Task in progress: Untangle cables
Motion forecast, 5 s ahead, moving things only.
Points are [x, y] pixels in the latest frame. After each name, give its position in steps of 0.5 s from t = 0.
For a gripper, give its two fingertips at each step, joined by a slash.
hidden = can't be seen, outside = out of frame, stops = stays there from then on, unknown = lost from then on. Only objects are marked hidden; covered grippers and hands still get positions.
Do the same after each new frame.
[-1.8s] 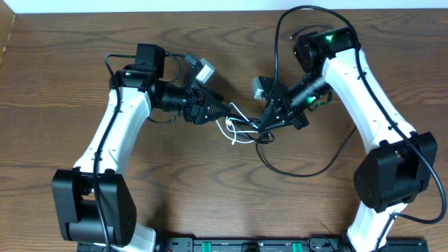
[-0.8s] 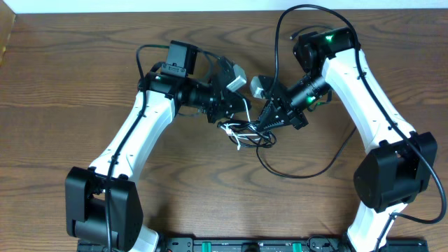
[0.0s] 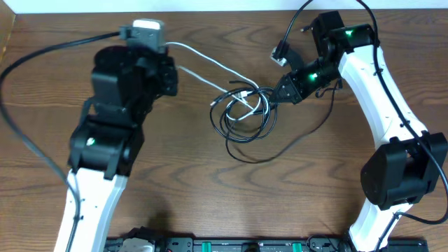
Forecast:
white cable: [223, 81] [199, 77] [175, 63] [172, 79] [168, 93] [162, 93] [157, 91] [155, 91] [167, 77] [111, 85] [140, 106]
long black cable: [275, 117] [280, 109] [288, 106] [262, 113] [242, 118] [242, 118] [242, 118] [242, 118] [270, 112] [280, 106] [280, 107]
short black cable: [244, 112] [254, 112] [262, 109] [224, 113] [193, 116] [193, 116] [193, 116] [191, 118] [224, 112] [238, 99] [240, 100]
robot's left gripper: [160, 48]/[161, 48] [112, 53]/[113, 53] [86, 25]/[88, 25] [125, 30]/[127, 30] [158, 24]/[159, 25] [128, 27]/[130, 27] [126, 28]/[127, 27] [126, 28]/[127, 27] [106, 21]/[108, 20] [36, 13]/[38, 13] [3, 12]/[5, 11]
robot's right gripper: [273, 98]/[273, 98] [287, 93]/[287, 93] [286, 107]/[286, 107] [281, 115]/[299, 115] [235, 100]/[251, 95] [186, 127]/[203, 120] [183, 138]/[197, 131] [176, 147]/[185, 142] [222, 132]/[222, 132] [237, 124]/[237, 124] [240, 124]/[240, 124]

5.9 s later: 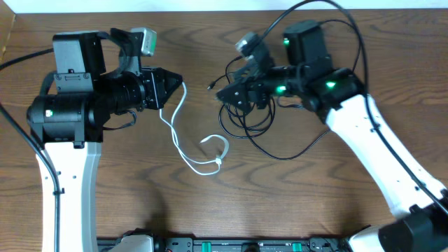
white cable: [193, 143] [203, 126] [213, 108] [223, 90] [354, 49] [420, 52] [425, 62] [433, 65] hidden [433, 63] [433, 63]
robot's left gripper: [181, 79]/[182, 79] [187, 83]/[188, 83] [176, 84]/[190, 85] [156, 83]/[174, 84] [153, 82]/[171, 82] [153, 82]/[172, 82] [154, 77]/[172, 77] [157, 77]/[174, 76] [158, 80]/[176, 81] [154, 104]/[172, 103] [166, 117]/[182, 114]
robot's right gripper: [215, 97]/[228, 79] [183, 97]/[188, 86] [190, 83]/[190, 83] [228, 45]/[228, 45] outside outside outside [427, 32]/outside [351, 13]/[382, 18] [279, 54]/[307, 53] [246, 106]/[268, 100]

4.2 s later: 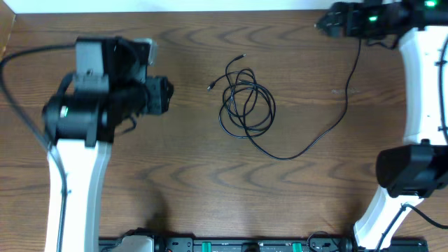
long black cable: [281, 107] [281, 107] [281, 107] [281, 107] [282, 106] [285, 101] [289, 102] [292, 112] [294, 118] [293, 121] [266, 108]
short black cable: [245, 102] [245, 102] [245, 102] [245, 102] [246, 101] [250, 97] [265, 90] [297, 80] [308, 76] [306, 76] [299, 71]
robot's left gripper: [152, 88]/[171, 89] [162, 114]/[179, 112] [166, 117]/[182, 114] [166, 115]/[182, 112] [166, 113]/[182, 110] [166, 113]/[182, 110] [165, 112]/[184, 108] [184, 92]/[208, 95] [241, 93]/[262, 115] [260, 95]/[277, 118] [233, 90]/[234, 90]
robot's right gripper: [315, 25]/[346, 27] [263, 79]/[288, 77] [250, 116]/[271, 111] [247, 143]/[266, 135] [242, 144]/[256, 137] [250, 136]/[250, 136] [244, 70]/[244, 70] [303, 33]/[303, 33] [296, 40]/[296, 40] [296, 40]/[296, 40] [309, 36]/[309, 36]

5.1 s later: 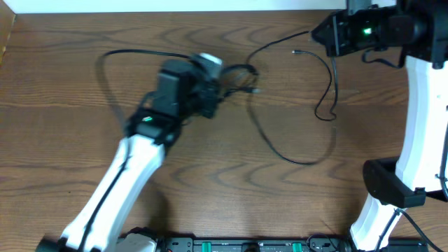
long black cable: [260, 105] [237, 82] [213, 59] [210, 55] [214, 57] [212, 56] [208, 52] [205, 50] [204, 50] [203, 49] [203, 58]
short black cable: [298, 70] [243, 72] [189, 75] [179, 79] [183, 81] [181, 79] [176, 74] [173, 70] [174, 69] [175, 69] [208, 77]
robot's left gripper: [217, 84]/[218, 85] [123, 64]/[125, 64] [134, 28]/[136, 28] [143, 25]/[144, 25] [152, 34]/[153, 34] [152, 32]/[153, 32] [139, 25]/[140, 24] [130, 21]/[132, 20] [130, 21]/[131, 20] [130, 21]/[131, 21] [117, 30]/[118, 30]
robot's right gripper: [316, 34]/[316, 34] [400, 31]/[400, 31] [336, 45]/[345, 45] [231, 57]/[245, 45] [187, 70]/[199, 58] [206, 74]/[221, 65] [192, 96]/[207, 84] [178, 119]/[193, 103] [173, 120]/[188, 103] [172, 109]/[177, 105] [223, 87]/[223, 87]

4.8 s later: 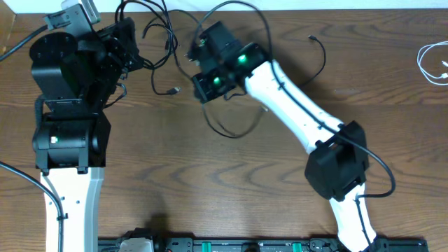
long black cable: [206, 49] [196, 76] [210, 92] [226, 95] [233, 97] [233, 97] [233, 96] [232, 95] [231, 94] [206, 49] [175, 59]
short black cable: [193, 77] [238, 77] [257, 86] [271, 92] [277, 94] [277, 94] [276, 94] [275, 93] [274, 93] [270, 83] [255, 90]
robot's left gripper: [128, 23]/[129, 23] [117, 54]/[118, 53] [142, 93]/[150, 91] [169, 97]/[182, 99] [196, 80]/[211, 87] [198, 81]/[211, 87] [198, 80]/[210, 85] [204, 84]/[212, 88] [201, 74]/[202, 74] [140, 4]/[142, 4] outside
robot's right gripper: [199, 94]/[199, 94] [275, 81]/[275, 81] [315, 81]/[315, 81] [319, 83]/[319, 83] [319, 85]/[319, 85] [319, 84]/[319, 84] [317, 84]/[317, 84] [317, 87]/[317, 87] [316, 86]/[316, 86] [313, 100]/[313, 100] [312, 120]/[312, 120]

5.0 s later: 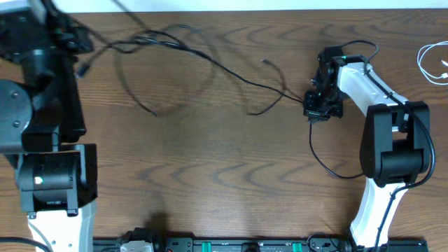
long black cable: [175, 59] [179, 76] [187, 77] [200, 69] [214, 61] [281, 87] [266, 83] [260, 49] [245, 87] [253, 105] [253, 105]
short black cable: [255, 90] [255, 98] [259, 100] [270, 101] [281, 101] [326, 126] [311, 137] [287, 87] [287, 112] [290, 115] [290, 115]
robot's left gripper: outside [89, 11]/[91, 11] [116, 7]/[118, 7] [132, 13]/[134, 13] [136, 18]/[137, 18] [59, 12]/[61, 12] [81, 27]/[83, 27] [112, 38]/[113, 38] [122, 50]/[123, 50] [166, 56]/[173, 57] [232, 56]/[248, 64]
robot's right gripper: [312, 120]/[312, 120] [290, 102]/[301, 103] [231, 66]/[254, 48] [191, 74]/[206, 51] [233, 55]/[233, 55] [311, 89]/[311, 89] [292, 88]/[292, 88] outside [241, 28]/[255, 30] [283, 39]/[314, 45] [323, 46]/[355, 55]

